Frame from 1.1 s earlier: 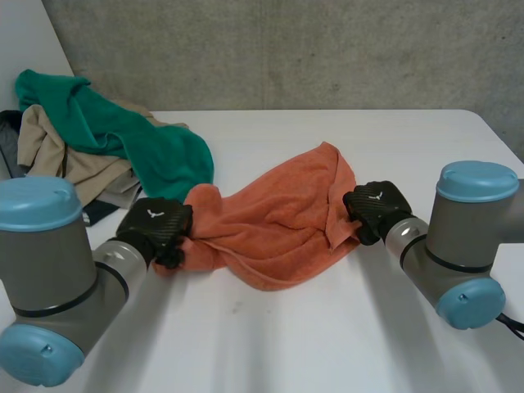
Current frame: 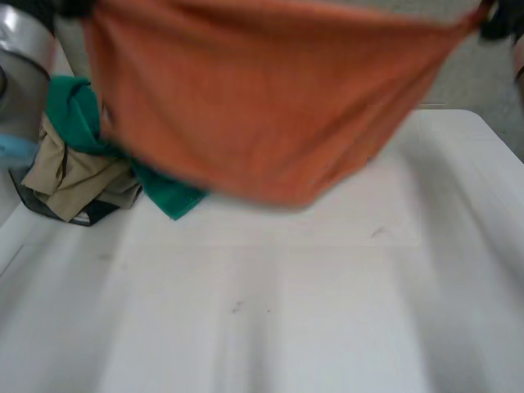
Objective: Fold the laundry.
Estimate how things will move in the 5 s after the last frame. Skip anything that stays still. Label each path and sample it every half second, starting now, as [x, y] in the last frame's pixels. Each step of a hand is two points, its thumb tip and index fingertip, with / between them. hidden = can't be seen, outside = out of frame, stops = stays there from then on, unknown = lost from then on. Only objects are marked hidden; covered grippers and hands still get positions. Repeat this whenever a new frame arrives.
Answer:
orange towel: [264, 97] [283, 157] [295, 193] [295, 193] [295, 191] [296, 188] [299, 186] [300, 181] [302, 172] [304, 146] [307, 120]
left black-gloved robot hand: [84, 14]/[92, 5] [129, 158]/[142, 133] [160, 245]/[176, 210] [169, 242]/[183, 210] [171, 226]/[182, 202] [165, 212]/[175, 190] [159, 209]/[168, 190] [150, 209]/[157, 192] [144, 201]/[149, 185] [145, 165]/[151, 150] [147, 130]/[153, 114]
right black-gloved robot hand: [485, 32]/[486, 11] [454, 146]/[453, 127] [435, 214]/[432, 195] [434, 213]/[430, 194] [449, 214]/[444, 177] [459, 215]/[433, 160] [445, 216]/[393, 176] [459, 206]/[419, 180] [471, 193]/[443, 177] [475, 165]/[454, 148] [480, 137]/[466, 118]

